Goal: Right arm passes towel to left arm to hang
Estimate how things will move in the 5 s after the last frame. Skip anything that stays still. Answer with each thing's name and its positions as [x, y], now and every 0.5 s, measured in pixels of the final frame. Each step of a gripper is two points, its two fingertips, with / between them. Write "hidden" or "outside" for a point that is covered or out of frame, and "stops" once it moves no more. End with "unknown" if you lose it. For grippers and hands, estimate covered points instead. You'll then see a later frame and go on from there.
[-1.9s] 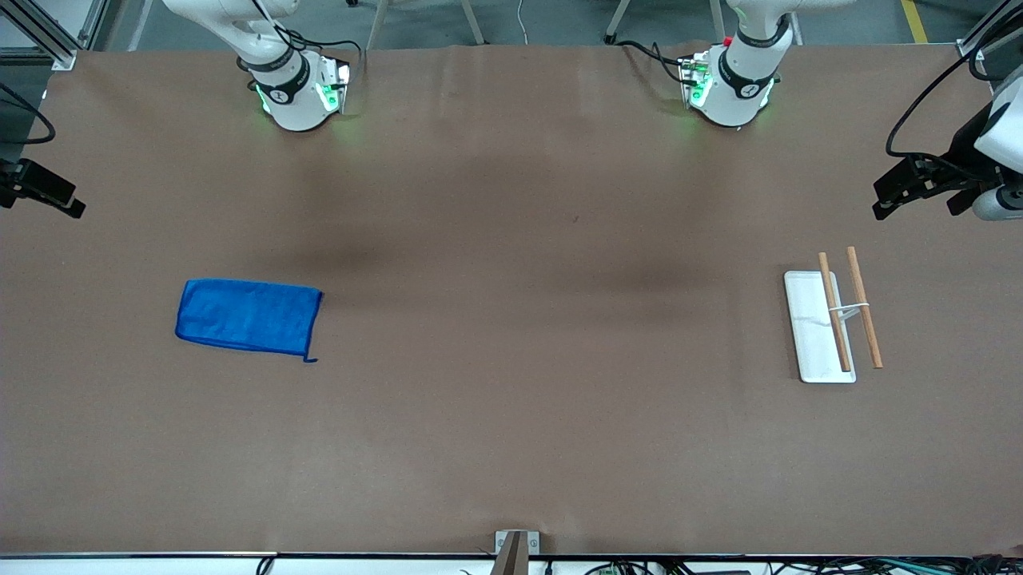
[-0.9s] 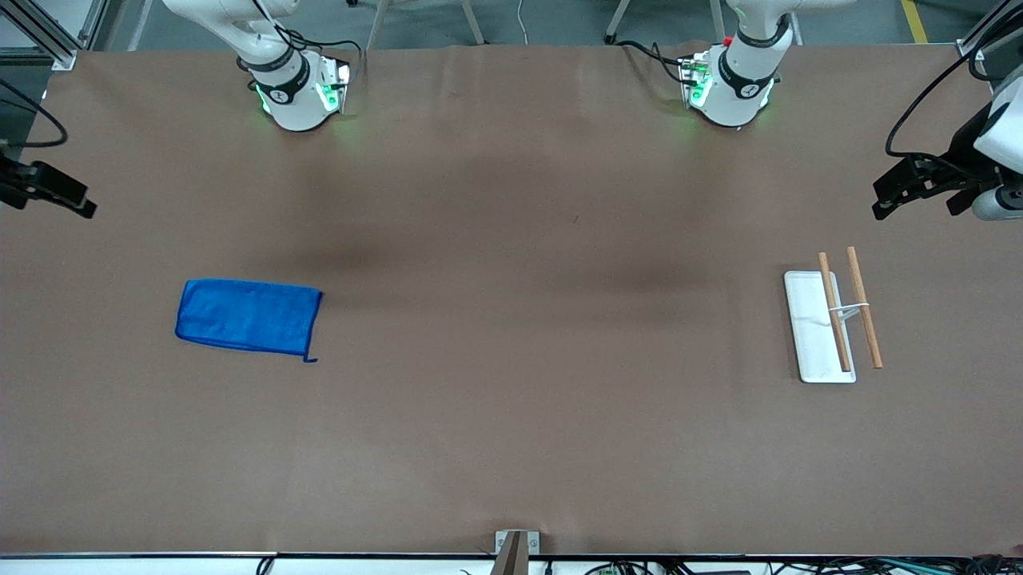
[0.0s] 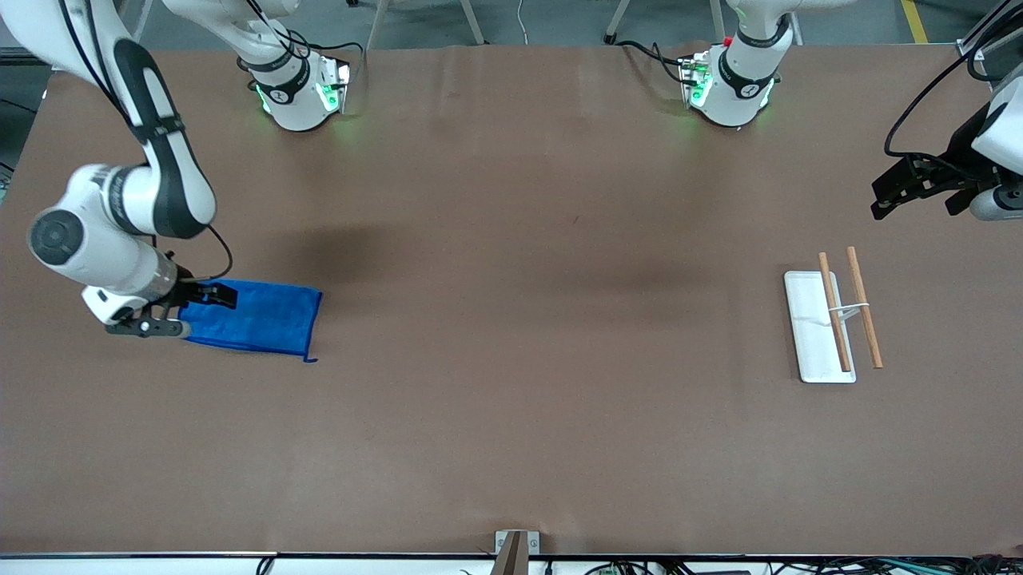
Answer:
blue towel: [248, 316] [248, 316] [248, 316] [248, 317] [248, 318] [249, 319] [308, 316] [415, 296] [524, 247] [591, 211] [624, 185]
robot's left gripper: [877, 214]/[945, 210] [877, 214]/[945, 210] [877, 214]/[945, 210] [874, 214]/[942, 210] [873, 214]/[941, 210] [867, 212]/[935, 209] [866, 216]/[933, 213] [865, 216]/[932, 214] [841, 206]/[899, 216] [783, 181]/[822, 207] [714, 174]/[730, 203]
robot's right gripper: [186, 303]/[230, 304] [208, 311]/[248, 311] [211, 311]/[251, 311] [215, 316]/[251, 316] [229, 317]/[238, 317] [222, 312]/[225, 312] [276, 313]/[279, 313] [404, 295]/[406, 295] [527, 241]/[528, 241] [586, 203]/[586, 202] [620, 174]/[619, 173]

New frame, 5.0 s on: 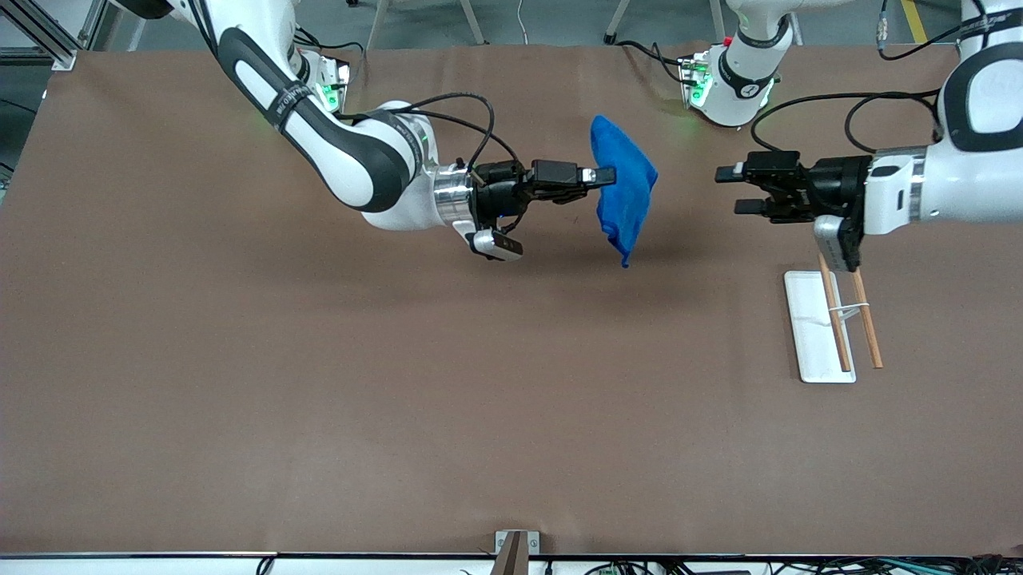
blue towel: [623, 185] [628, 183] [632, 182] [635, 180] [636, 182] [638, 192] [651, 230] [690, 272] [759, 296] [843, 304] [861, 309]
robot's left gripper: [719, 176]/[736, 205] [692, 163]/[685, 191] [683, 167]/[666, 191] [661, 174]/[644, 194] [654, 188]/[650, 193] [658, 192]/[658, 193] [686, 200]/[686, 201] [713, 239]/[713, 240] [780, 282]/[781, 283] [897, 298]/[898, 298] [940, 287]/[941, 287]
robot's right gripper: [617, 176]/[617, 175] [627, 170]/[626, 169] [627, 171]/[627, 170] [629, 169]/[628, 168] [629, 169]/[628, 167] [628, 177]/[627, 175] [588, 238]/[591, 220] [481, 320]/[496, 296] [374, 357]/[403, 340] [266, 369]/[308, 365] [155, 351]/[205, 359]

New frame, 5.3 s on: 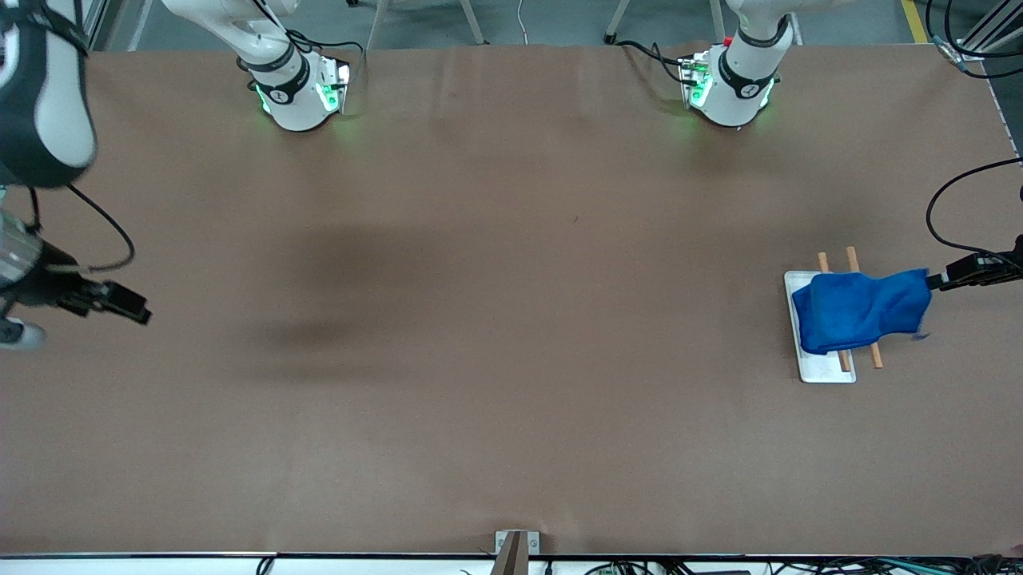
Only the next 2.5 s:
blue towel: [857, 310] [837, 313] stops
robot's left gripper: [929, 284]/[939, 286] [968, 287]/[1011, 294] [924, 284]/[984, 294] [867, 224]/[933, 231] [882, 183]/[953, 186] [886, 186]/[957, 185]
robot's right gripper: [91, 312]/[146, 320] [29, 214]/[88, 224] [13, 200]/[76, 211] stops

